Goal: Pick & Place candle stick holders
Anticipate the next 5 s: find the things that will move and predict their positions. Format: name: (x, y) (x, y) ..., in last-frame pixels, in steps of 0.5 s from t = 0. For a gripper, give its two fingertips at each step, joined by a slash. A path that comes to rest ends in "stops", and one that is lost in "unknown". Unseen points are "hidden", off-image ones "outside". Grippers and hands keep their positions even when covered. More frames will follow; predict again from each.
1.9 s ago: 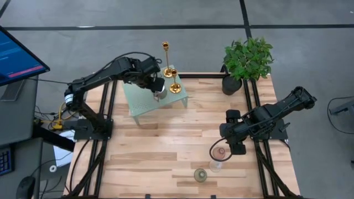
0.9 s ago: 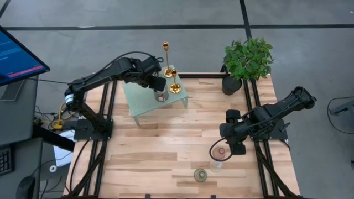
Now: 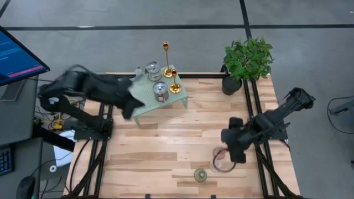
left gripper: (144, 105)/(145, 103) (140, 111)/(141, 109) (121, 98)/(121, 96) (125, 99)/(125, 98) (127, 99)/(127, 98) (127, 99)/(127, 98) (128, 99)/(128, 98) (130, 100)/(130, 99) stops
right gripper: (232, 154)/(231, 135) (222, 168)/(216, 151) (220, 170)/(213, 155) (220, 170)/(214, 158) (215, 163)/(211, 154) (209, 155)/(206, 148) (203, 146)/(201, 142) (191, 141)/(189, 137) (176, 141)/(174, 137) (168, 142)/(167, 138) (165, 143)/(163, 138)

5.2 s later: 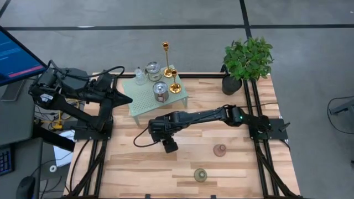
left gripper: (133, 101)/(133, 99) (135, 107)/(135, 105) (137, 112)/(138, 110) (146, 124)/(148, 119) (159, 139)/(164, 130) (160, 143)/(167, 132) (158, 144)/(165, 133) (159, 146)/(165, 136) (160, 145)/(164, 139) (161, 144)/(164, 139) (158, 139)/(161, 135)
right gripper: (164, 143)/(162, 138) (176, 136)/(175, 126) (189, 130)/(188, 114) (208, 126)/(208, 108) (227, 128)/(229, 112) (233, 132)/(234, 117) (235, 136)/(236, 120) stops

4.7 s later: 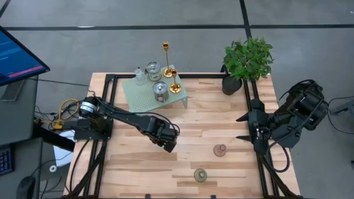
left gripper: (161, 144)/(164, 139) (157, 137)/(159, 132) (143, 122)/(144, 118) (137, 105)/(138, 101) (140, 93)/(140, 89) (144, 92)/(144, 88) (146, 93)/(145, 88) (147, 94)/(146, 89) stops

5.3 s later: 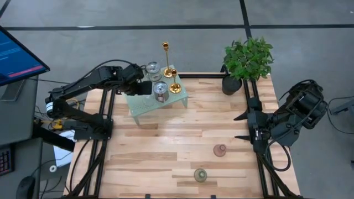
pink glass candlestick holder: (220, 150) (220, 150) (220, 150) (220, 150) (220, 150) (220, 149) hidden (205, 139) (205, 141) (202, 142) (200, 140)
left gripper: (144, 97)/(144, 87) (140, 106)/(140, 101) (137, 114)/(138, 112) (136, 117)/(136, 115) (136, 117)/(137, 115) (137, 117)/(138, 116) (143, 121)/(144, 118) (164, 128)/(164, 121) (184, 137)/(186, 128) (197, 137)/(200, 129) (200, 138)/(203, 130)
right gripper: (234, 137)/(233, 120) (230, 135)/(233, 121) (226, 143)/(225, 130) (223, 150)/(220, 139) (223, 150)/(220, 143) (223, 149)/(220, 144) (220, 144)/(218, 139) (212, 139)/(210, 136) (210, 140)/(209, 137) (208, 140)/(207, 137) (206, 138)/(205, 134)

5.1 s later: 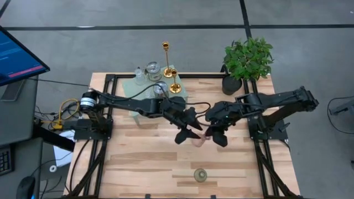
pink glass candlestick holder: (199, 139) (197, 138) (196, 137) (195, 137) (193, 134) (169, 103) (143, 77) (127, 83) stops
left gripper: (201, 138)/(203, 130) (201, 139)/(202, 130) (202, 139)/(201, 130) (201, 139)/(200, 131) (198, 136)/(198, 128) (174, 104)/(171, 97) (148, 77)/(145, 72) (131, 79)/(134, 76) (129, 83)/(125, 78) (130, 83)/(127, 78) (130, 81)/(130, 77)
right gripper: (206, 137)/(204, 134) (204, 136)/(203, 132) (203, 134)/(201, 131) (201, 134)/(200, 129) (208, 130)/(208, 124) (218, 121)/(218, 115) stops

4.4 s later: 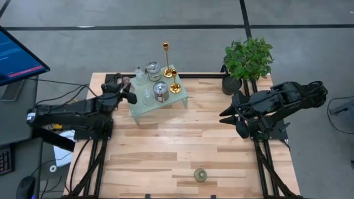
left gripper: (131, 83)/(127, 78) (130, 82)/(130, 77) (129, 80)/(133, 76) (129, 80)/(136, 76) (129, 79)/(136, 76) (131, 78)/(137, 75) (132, 78)/(137, 75) (132, 79)/(137, 75) (132, 80)/(132, 75) (130, 85)/(125, 80) (128, 96)/(126, 91)
right gripper: (219, 121)/(219, 115) (219, 121)/(219, 115) (219, 120)/(219, 114) (218, 119)/(218, 113) (217, 118)/(217, 112) (216, 116)/(216, 110) (216, 115)/(216, 109) (216, 114)/(216, 109) (215, 115)/(216, 109) (216, 118)/(216, 112) (217, 125)/(218, 119)

